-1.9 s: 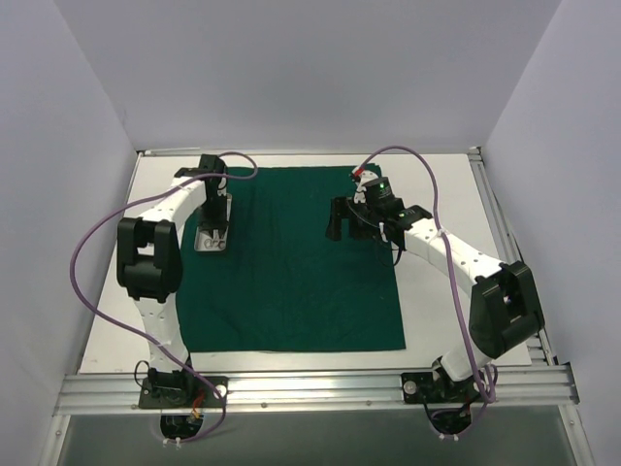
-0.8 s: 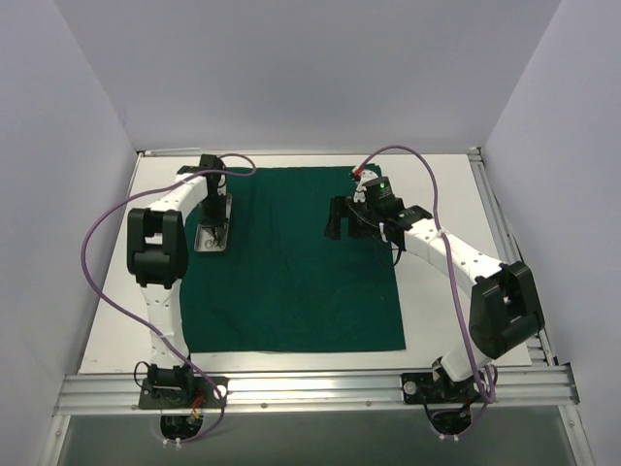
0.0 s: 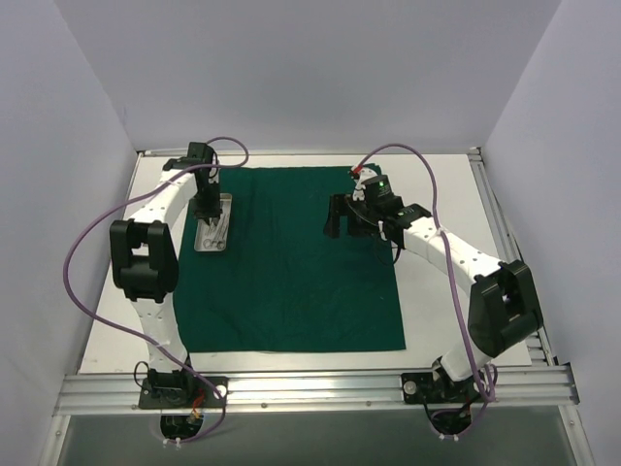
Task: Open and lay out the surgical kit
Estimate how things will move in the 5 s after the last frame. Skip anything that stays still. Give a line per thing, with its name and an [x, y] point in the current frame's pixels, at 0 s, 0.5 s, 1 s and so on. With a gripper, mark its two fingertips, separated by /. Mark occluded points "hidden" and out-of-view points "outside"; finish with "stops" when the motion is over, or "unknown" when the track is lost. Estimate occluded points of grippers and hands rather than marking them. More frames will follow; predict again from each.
curved metal tweezers: [216, 223] [216, 223] [216, 223] [215, 221] [214, 212] [254, 219] [281, 236] [293, 237] [302, 228] [308, 218] [305, 217]
robot's left gripper: [209, 225]/[216, 225] [212, 223]/[221, 223] [213, 225]/[221, 224] [216, 223]/[216, 223] [213, 207]/[213, 207] [255, 233]/[255, 233] [285, 246]/[285, 246] [287, 248]/[293, 248] [269, 220]/[288, 229] [280, 220]/[295, 225] [295, 219]/[304, 230]
robot's right gripper: [325, 232]/[351, 229] [324, 234]/[350, 231] [324, 234]/[350, 232] [323, 234]/[349, 231] [320, 229]/[346, 227] [296, 222]/[315, 216] [288, 223]/[299, 215] [288, 223]/[288, 223] [301, 208]/[301, 208] [315, 200]/[315, 200] [308, 201]/[308, 201]

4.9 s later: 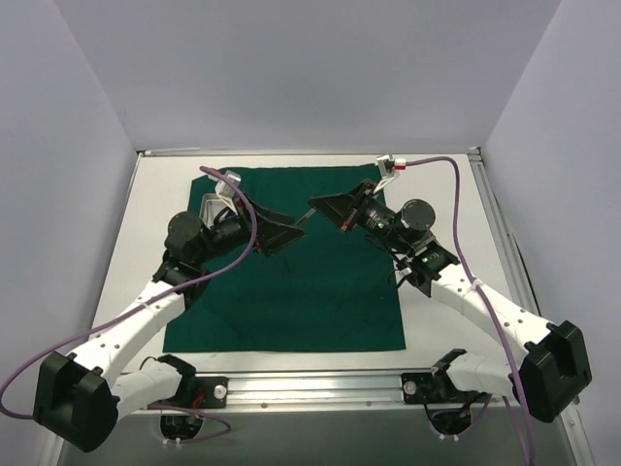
curved metal tweezers: [306, 217] [300, 219] [299, 247] [297, 291] [296, 299] [296, 304] [293, 304] [295, 295] [304, 257] hidden hidden
robot's left gripper: [293, 218]/[303, 230] [306, 230]/[306, 230] [296, 264]/[296, 264] [296, 305]/[296, 305] [299, 309]/[299, 310] [298, 314]/[298, 314] [294, 313]/[294, 314] [296, 305]/[296, 305] [268, 266]/[288, 283] [230, 244]/[261, 250] [233, 240]/[264, 245]
robot's right gripper: [309, 202]/[310, 202] [300, 203]/[304, 201] [318, 251]/[325, 240] [314, 281]/[315, 271] [306, 300]/[305, 294] [302, 304]/[302, 303] [299, 305]/[299, 304] [301, 308]/[301, 308] [311, 272]/[311, 272] [336, 218]/[336, 218] [361, 226]/[361, 226]

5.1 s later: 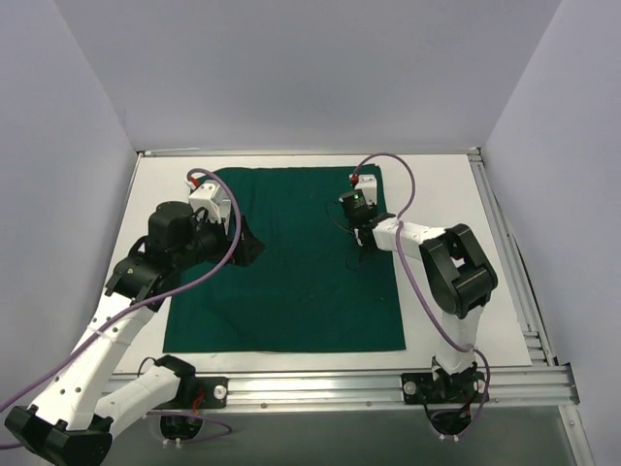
curved metal tweezers: hidden hidden hidden [362, 220] [362, 220] [361, 220] [351, 207] [313, 212] [297, 210] [348, 194] [348, 213]
robot's left gripper: [233, 240]/[264, 244] [240, 237]/[269, 241] [233, 239]/[262, 238] [229, 240]/[256, 233] [229, 240]/[256, 233] [237, 242]/[259, 236] [251, 242]/[263, 240] [275, 238]/[293, 240] [279, 230]/[297, 232] [276, 235]/[294, 237] [275, 238]/[294, 240]
robot's right gripper: [362, 224]/[362, 223] [360, 222]/[363, 222] [357, 222]/[365, 221] [354, 204]/[363, 204] [357, 212]/[362, 212] [358, 215]/[359, 215] [351, 204]/[353, 204] [316, 203]/[317, 203] [296, 203]/[297, 203] [347, 190]/[348, 191] [347, 207]/[348, 207]

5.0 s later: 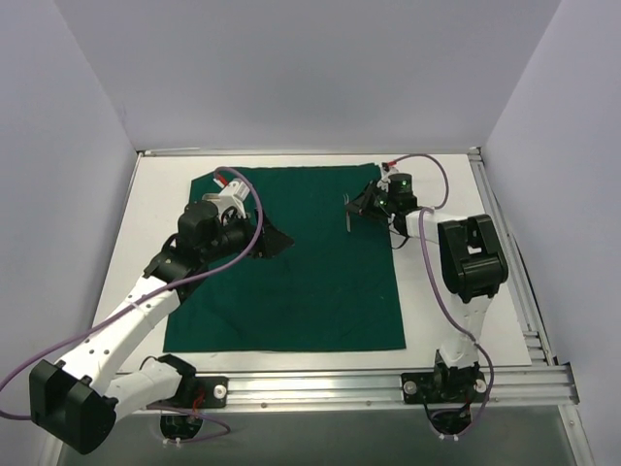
curved metal tweezers: [347, 213] [352, 216] [351, 216] [348, 218] [353, 218] [339, 206] [312, 195] [289, 205] [283, 207] [279, 209] hidden
robot's left gripper: [275, 237]/[294, 240] [274, 239]/[293, 241] [273, 240]/[292, 242] [272, 243]/[290, 245] [272, 244]/[290, 245] [276, 244]/[294, 246] [284, 232]/[299, 236] [292, 227]/[303, 230] [297, 231]/[298, 231] [288, 235]/[289, 235] [286, 238]/[286, 238]
robot's right gripper: [347, 208]/[348, 208] [351, 211]/[352, 212] [350, 208]/[355, 210] [339, 211]/[347, 211] [351, 211]/[354, 211] [341, 203]/[343, 203] [309, 187]/[310, 187] [283, 202]/[284, 202] [282, 202]/[283, 203] [266, 204]/[277, 202] [266, 213]/[276, 210]

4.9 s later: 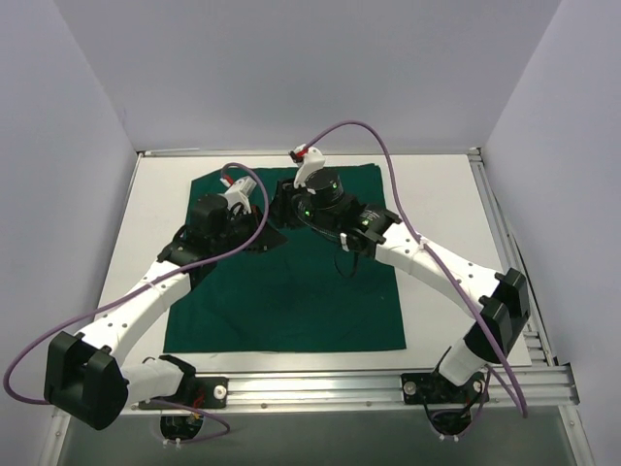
curved metal tweezers: hidden hidden [301, 204] [343, 201] [365, 216] [363, 217] [363, 217] [363, 217] [363, 217] hidden hidden
robot's left gripper: [286, 238]/[286, 238] [285, 239]/[286, 239] [265, 238]/[286, 236] [240, 236]/[262, 231] [238, 240]/[260, 235] [228, 235]/[251, 227] [216, 227]/[240, 218] [215, 225]/[232, 218] [210, 225]/[218, 223] [197, 214]/[211, 211] [203, 212]/[217, 211]
robot's right gripper: [267, 211]/[275, 209] [270, 218]/[278, 216] [290, 204]/[290, 203] [343, 195]/[344, 195] [362, 214]/[363, 213] [359, 216]/[364, 216] [354, 214]/[367, 213] [340, 203]/[354, 202] [338, 219]/[351, 216] [339, 228]/[352, 225] [338, 226]/[351, 223]

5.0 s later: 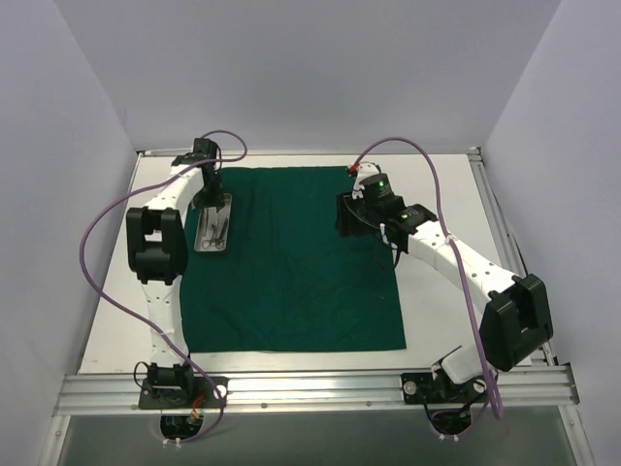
slim metal instrument: [205, 223] [205, 223] [207, 223] [212, 222] [212, 220] [212, 219] [212, 219] [213, 219] [212, 218] [211, 214] [206, 195]
robot's left gripper: [203, 213]/[217, 211] [201, 216]/[219, 215] [207, 217]/[219, 215] [211, 216]/[215, 215] [210, 217]/[215, 217] [211, 218]/[212, 218] [212, 214]/[215, 214] [209, 218]/[219, 216] [211, 218]/[215, 217] [210, 211]/[210, 211] [210, 192]/[210, 192]
robot's right gripper: [338, 226]/[351, 223] [336, 225]/[349, 222] [337, 227]/[350, 224] [336, 227]/[349, 224] [335, 228]/[348, 225] [334, 229]/[347, 226] [332, 231]/[345, 228] [332, 231]/[345, 228] [331, 232]/[344, 228] [330, 232]/[343, 229] [326, 231]/[339, 228]

